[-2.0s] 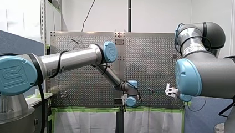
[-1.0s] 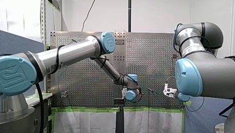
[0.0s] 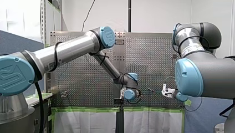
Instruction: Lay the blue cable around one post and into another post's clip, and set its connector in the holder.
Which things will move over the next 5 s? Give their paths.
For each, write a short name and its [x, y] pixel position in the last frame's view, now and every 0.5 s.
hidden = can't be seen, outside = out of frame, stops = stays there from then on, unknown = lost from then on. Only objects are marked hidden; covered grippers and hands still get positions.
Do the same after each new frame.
robot's left gripper: [139, 93] [141, 94] [142, 94] [142, 94] [141, 94] [141, 94] [141, 94] [141, 94] [141, 91] [137, 82] [131, 74]

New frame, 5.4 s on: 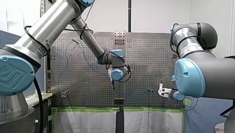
blue cable with connector: [104, 75] [104, 75] [104, 75] [104, 75] [105, 75] [105, 75] [106, 75] [109, 74] [113, 72] [114, 71] [115, 71]
robot's left gripper: [128, 68] [121, 61] [116, 57] [112, 62] [108, 70] [103, 77] [95, 85] [95, 84] [93, 83] stops
robot's right gripper: [166, 91] [165, 91] [165, 91] [165, 91] [168, 88] [168, 87] [168, 85] [167, 78] [167, 71] [168, 64] [170, 56]

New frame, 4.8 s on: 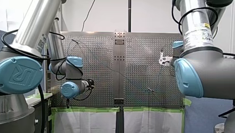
robot's left gripper: [93, 84] [92, 84] [91, 84] [90, 85] [90, 86] [89, 86] [88, 86] [87, 87] stops
robot's right gripper: [169, 59] [171, 51] [175, 55] [177, 57] [176, 57] [176, 60] [176, 61] [177, 57] [179, 56] [177, 56] [176, 56]

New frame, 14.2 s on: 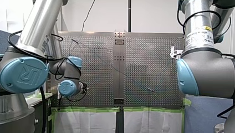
robot's left gripper: [85, 88] [85, 88] [84, 88] [85, 88] [85, 88] [88, 87] [92, 79] [88, 73] [83, 76] [81, 77] [80, 77]
robot's right gripper: [179, 56] [183, 57] [185, 54] [176, 52] [169, 60] [161, 63] [149, 67] [136, 70] [124, 72] [116, 74] [111, 77]

